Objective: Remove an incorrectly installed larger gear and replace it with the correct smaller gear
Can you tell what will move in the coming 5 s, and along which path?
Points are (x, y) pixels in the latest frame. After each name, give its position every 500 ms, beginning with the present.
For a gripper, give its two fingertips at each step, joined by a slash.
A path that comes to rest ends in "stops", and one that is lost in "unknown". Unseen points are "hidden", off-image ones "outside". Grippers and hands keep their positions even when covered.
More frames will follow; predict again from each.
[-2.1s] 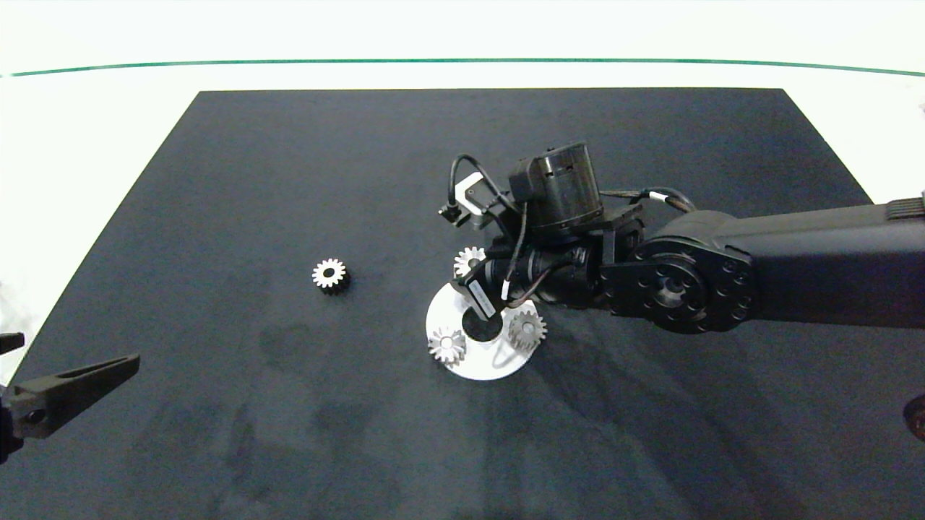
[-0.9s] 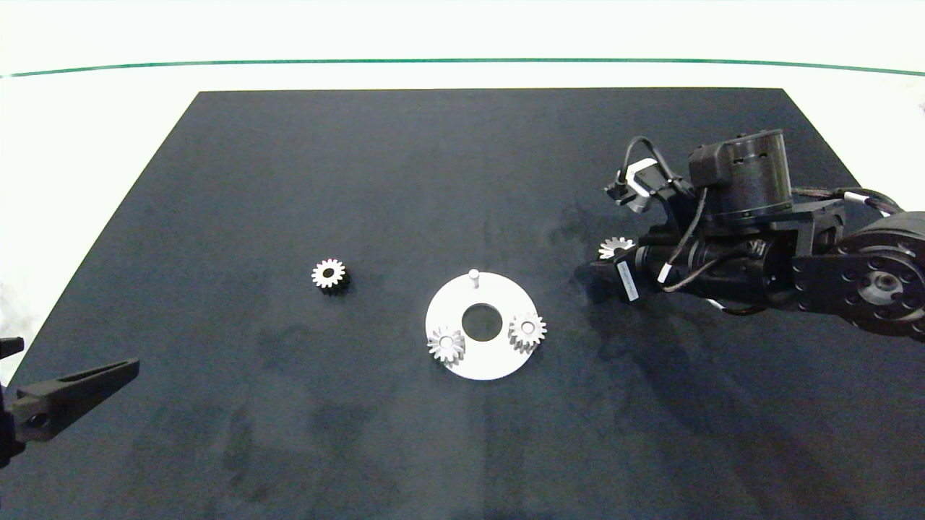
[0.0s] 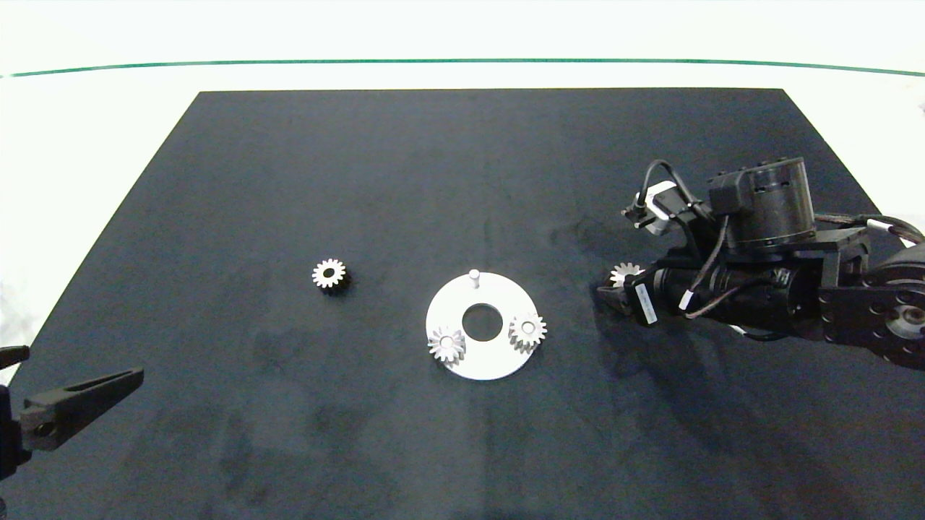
robot's left gripper: (14, 351)/(133, 370) (75, 345)/(177, 380) (201, 296)/(277, 345) (276, 274)/(339, 318) (295, 262)/(353, 301) (295, 259)/(351, 293) (298, 259)/(349, 288) (303, 262)/(346, 286) (308, 266)/(342, 285) (314, 270)/(338, 284) (319, 273)/(334, 282)
robot's right gripper: (598, 289)/(661, 258) (667, 284)/(742, 253) (796, 293)/(893, 254) (858, 285)/outside (869, 285)/outside (867, 288)/outside (867, 289)/outside (868, 289)/outside (864, 294)/outside stops

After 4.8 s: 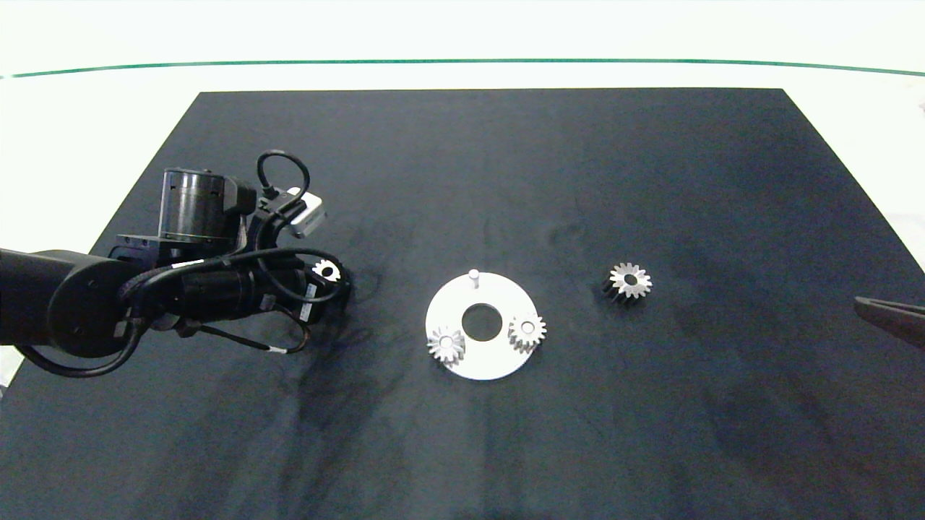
smaller silver gear: (328, 276) (328, 276) (327, 276) (388, 270) (435, 261) (458, 265) (468, 268) stops
robot's left gripper: (317, 272)/(336, 283) (320, 275)/(333, 282) (315, 276)/(328, 284) (375, 262)/(389, 274) (423, 260)/(438, 272) (448, 258)/(462, 269) (463, 267)/(476, 278) (467, 269)/(479, 280) (458, 267)/(470, 277) (441, 250)/(492, 292) (438, 257)/(493, 306)
robot's right gripper: (863, 296)/outside (866, 296)/outside (863, 301)/outside (878, 306)/outside (892, 312)/outside (887, 323)/outside (888, 330)/outside (888, 331)/outside (890, 335)/outside (889, 338)/outside (888, 342)/outside

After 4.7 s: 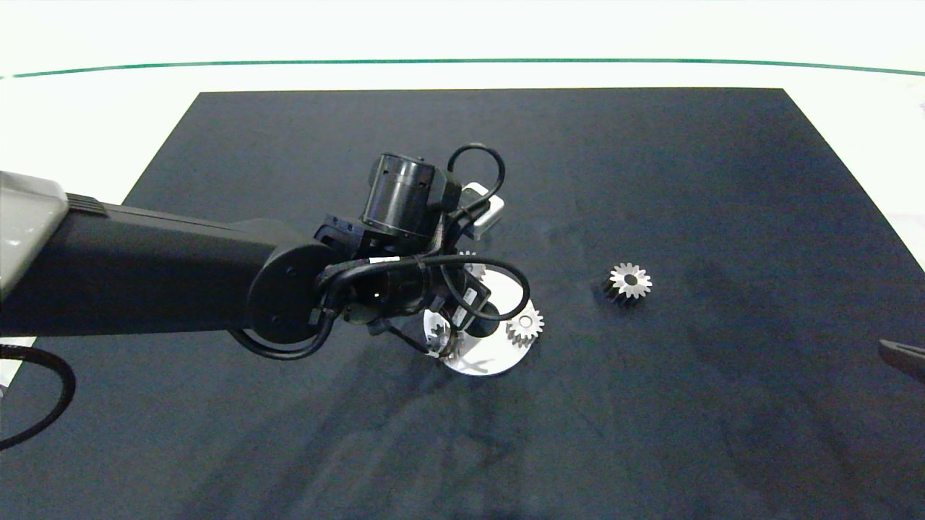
smaller silver gear: (470, 269) (469, 268) (464, 265) (449, 259) (431, 255) (411, 252) stops
robot's left gripper: (439, 251)/(494, 297) (437, 250)/(494, 299) (412, 224)/(470, 271) (407, 215)/(465, 261) (389, 218)/(445, 260) (364, 220)/(420, 258) (365, 227)/(415, 261) (374, 235)/(415, 264) (383, 241)/(415, 264) (387, 246)/(411, 264) (395, 252)/(410, 263)
robot's right gripper: (889, 340)/outside (888, 343)/outside (887, 345)/outside (887, 346)/outside (884, 352)/outside (880, 358)/outside stops

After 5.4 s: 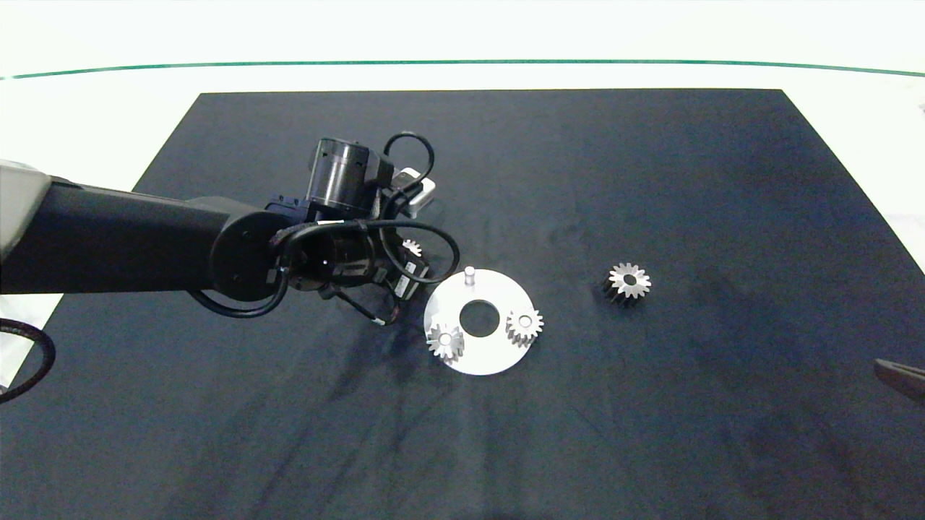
robot's left gripper: (398, 255)/(408, 263) (396, 248)/(406, 256) (414, 247)/(425, 255) (390, 229)/(449, 274) (375, 233)/(432, 273) (368, 234)/(424, 270) (371, 239)/(427, 274) (377, 243)/(424, 271) (382, 244)/(422, 265) (386, 249)/(417, 266) (392, 253)/(414, 265)
robot's right gripper: (885, 360)/outside (887, 360)/outside (896, 360)/outside (901, 361)/outside (902, 365)/outside stops

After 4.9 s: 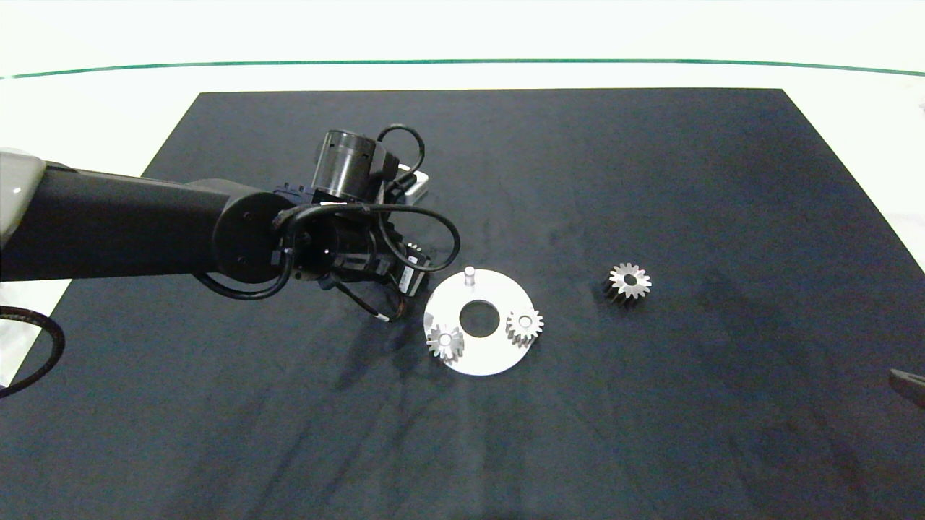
smaller silver gear: (412, 257) (412, 257) (413, 257) (415, 257) (419, 251) (448, 244) (464, 258) (471, 264) stops
robot's left gripper: (391, 252)/(415, 265) (396, 255)/(411, 263) (400, 260)/(407, 263) (406, 258)/(412, 261) (413, 250)/(418, 253) (439, 243)/(445, 247) (458, 256)/(463, 260) (466, 262)/(471, 266) (466, 265)/(471, 269) (461, 267)/(466, 270) (431, 252)/(491, 291)
robot's right gripper: (901, 370)/outside (901, 371)/outside (901, 370)/outside (901, 371)/outside (908, 371)/outside (909, 375)/outside (915, 380)/outside stops

